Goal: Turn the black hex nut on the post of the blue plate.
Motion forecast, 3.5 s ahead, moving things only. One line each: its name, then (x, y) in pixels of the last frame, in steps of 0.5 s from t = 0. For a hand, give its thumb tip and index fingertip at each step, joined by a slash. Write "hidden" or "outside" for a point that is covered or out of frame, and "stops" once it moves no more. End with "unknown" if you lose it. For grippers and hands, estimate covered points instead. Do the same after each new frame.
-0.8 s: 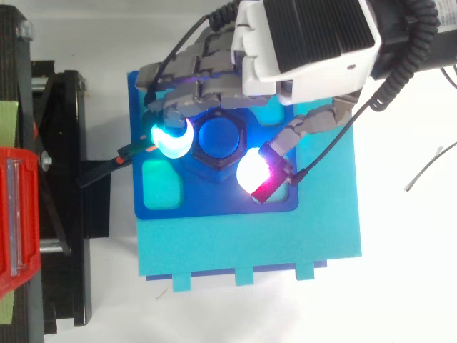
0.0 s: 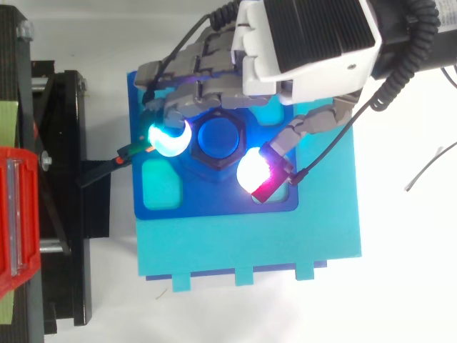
robot hand with glowing fingertips: (251, 171)/(171, 139) (272, 169)/(178, 132) (316, 159)/(208, 106) (431, 135)/(318, 26) (456, 149)/(362, 37) (456, 143)/(366, 31) stops

